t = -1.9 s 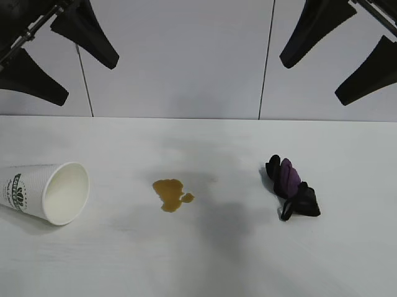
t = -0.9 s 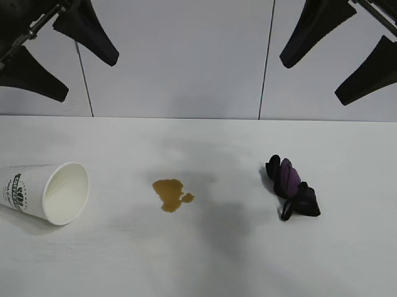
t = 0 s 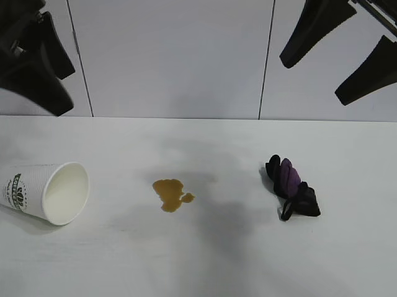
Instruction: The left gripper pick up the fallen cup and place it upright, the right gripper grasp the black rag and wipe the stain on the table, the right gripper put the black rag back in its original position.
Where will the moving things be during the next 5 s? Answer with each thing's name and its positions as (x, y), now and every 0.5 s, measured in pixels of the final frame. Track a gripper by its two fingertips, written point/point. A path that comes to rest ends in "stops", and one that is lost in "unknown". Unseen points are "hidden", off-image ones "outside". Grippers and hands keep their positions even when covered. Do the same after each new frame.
white paper coffee cup: (42, 192) (42, 192) (42, 192) (42, 192) (47, 190) (52, 189) (54, 187) (56, 184) (78, 120) (88, 95) (84, 114)
robot's left gripper: (63, 86)/(61, 108) (69, 81)/(48, 114) (54, 153)/(17, 184) (59, 164)/(27, 193) (67, 176)/(41, 206) (69, 187)/(43, 216) (74, 185)/(49, 215) (73, 186)/(51, 213) (97, 116)/(95, 145) (89, 65)/(112, 80) (91, 95)/(111, 111)

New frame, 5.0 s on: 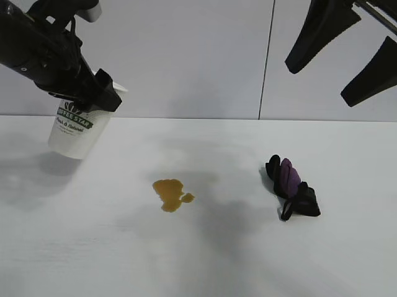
white paper coffee cup: (85, 115) (80, 102) (106, 40) (85, 67) (100, 106) (111, 131) (108, 145) (94, 145) (92, 139) (101, 157) (104, 157)
robot's left gripper: (91, 92)/(111, 108) (88, 83)/(105, 101) (116, 8)/(133, 17) (88, 42)/(101, 58) (106, 102)/(116, 116) (119, 108)/(126, 123) (119, 125)/(125, 140) (94, 124)/(101, 138) (99, 118)/(105, 134) (110, 139)/(113, 153) (111, 136)/(114, 152)
robot's right gripper: (307, 82)/(342, 101) (307, 81)/(342, 100) (308, 83)/(343, 103) (306, 81)/(341, 101) (305, 80)/(340, 101) (305, 80)/(340, 101) (304, 80)/(339, 100) (303, 78)/(338, 98) stops

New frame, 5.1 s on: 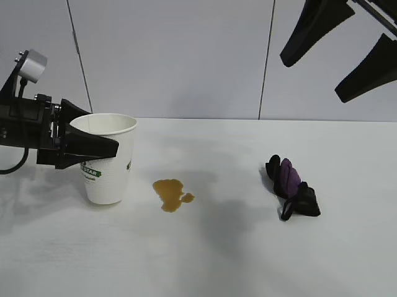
robot's left gripper: (111, 136)/(114, 152) (109, 137)/(114, 156) (106, 146)/(112, 162) (83, 138)/(87, 157) (50, 97)/(60, 107) outside outside stops
robot's right gripper: (302, 76)/(336, 96) (301, 73)/(335, 94) (300, 73)/(335, 94) (300, 73)/(335, 94) (300, 73)/(334, 94) (300, 73)/(334, 93) (300, 73)/(334, 93) (300, 73)/(334, 93) (300, 73)/(335, 93) (301, 74)/(336, 94) (309, 84)/(343, 99)

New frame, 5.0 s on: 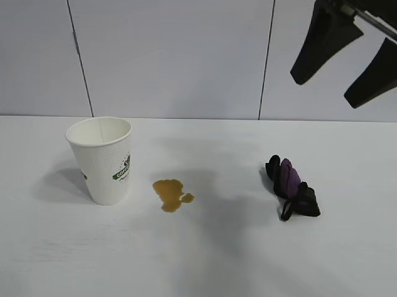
black and purple rag: (292, 188) (292, 188) (292, 188) (292, 188) (292, 188) (293, 188) (285, 190) (234, 194) (185, 190) (166, 185) (160, 187)
robot's right gripper: (312, 88)/(345, 102) (308, 163)/(340, 168) (302, 172)/(330, 175) (297, 181)/(325, 184) (282, 175)/(308, 178) (278, 190)/(300, 189) (286, 191)/(290, 191) (234, 201)/(239, 201) (183, 180)/(187, 181) (169, 175)/(173, 176) (161, 180)/(166, 181)

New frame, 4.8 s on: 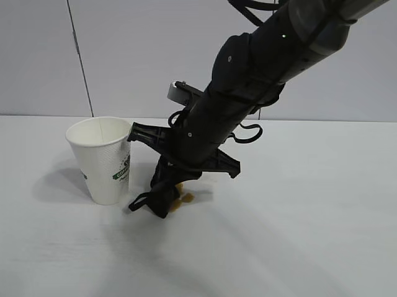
white paper coffee cup: (101, 158) (100, 158) (99, 158) (98, 157) (98, 157) (97, 157) (95, 156) (97, 157) (98, 157) (95, 157) (85, 157)
black and purple rag: (161, 189) (161, 188) (163, 191) (165, 194) (193, 185) (172, 182) (156, 181) (183, 174) (205, 176) (153, 177) (140, 182)
robot's right gripper: (162, 181)/(166, 182) (154, 173)/(158, 175) (157, 189)/(161, 190) (162, 190)/(166, 191) (197, 181)/(202, 181) (169, 173)/(173, 174) (153, 176)/(157, 177) (176, 170)/(180, 171) (207, 173)/(211, 173) (155, 165)/(159, 166) (136, 175)/(140, 176)

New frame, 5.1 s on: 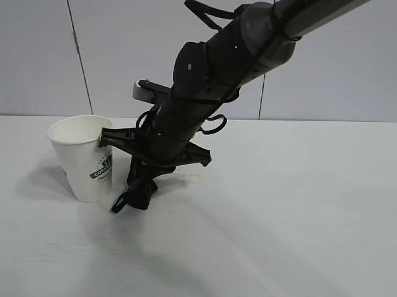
black and purple rag: (138, 183) (174, 177) (225, 175) (238, 177) (214, 172) (180, 190) (197, 186) (248, 184) (246, 187) stops
robot's right gripper: (137, 175)/(142, 176) (168, 173)/(172, 174) (225, 170)/(229, 170) (237, 178)/(241, 178) (216, 170)/(220, 171) (176, 185)/(180, 186) (194, 188)/(199, 188) (249, 186)/(253, 186) (230, 176)/(257, 179) (228, 100)/(263, 108) outside

